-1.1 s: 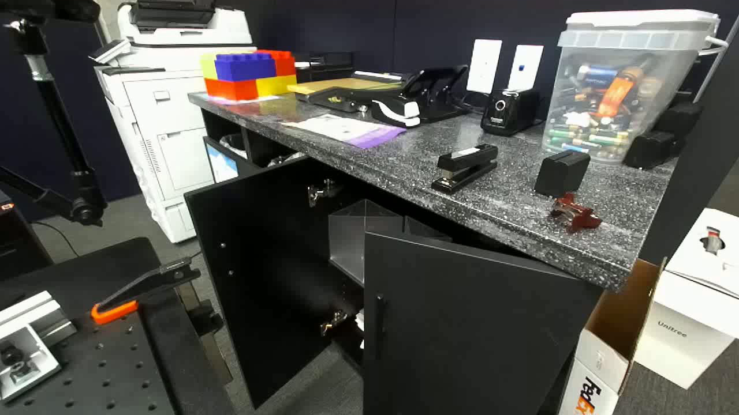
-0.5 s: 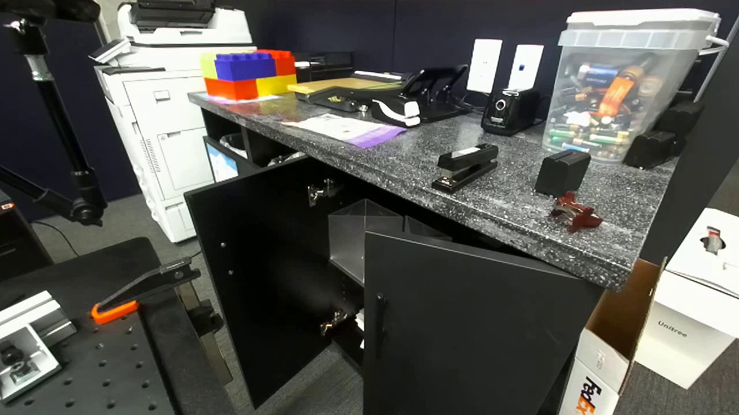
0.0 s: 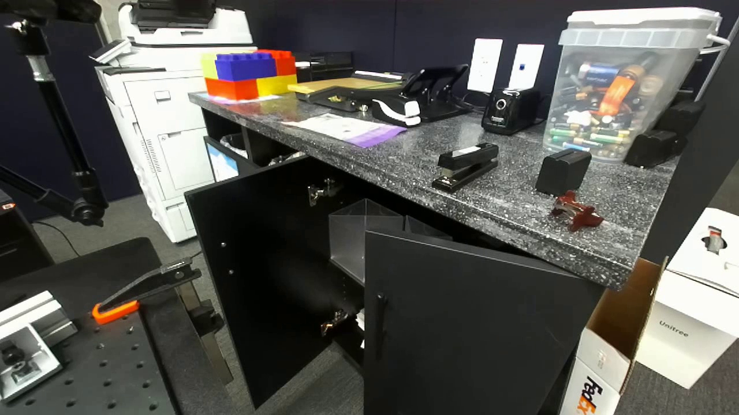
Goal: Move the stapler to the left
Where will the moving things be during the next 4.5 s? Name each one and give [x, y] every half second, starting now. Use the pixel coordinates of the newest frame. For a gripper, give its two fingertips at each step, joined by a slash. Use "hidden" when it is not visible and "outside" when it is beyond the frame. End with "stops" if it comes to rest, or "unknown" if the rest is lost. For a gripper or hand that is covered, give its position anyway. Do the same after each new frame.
black stapler: [465, 167] [465, 167] [465, 167] [465, 167] [465, 166] [463, 164] [457, 146] [440, 141] [419, 142] [398, 143]
gripper: outside/[167, 1] [439, 85]/[364, 84] [513, 137]/[446, 127] [519, 152]/[465, 140] [494, 164]/[449, 152] [482, 169]/[453, 161] [479, 161]/[464, 157] [445, 103]/[431, 101] [407, 145]/[395, 141] [408, 149]/[396, 146]

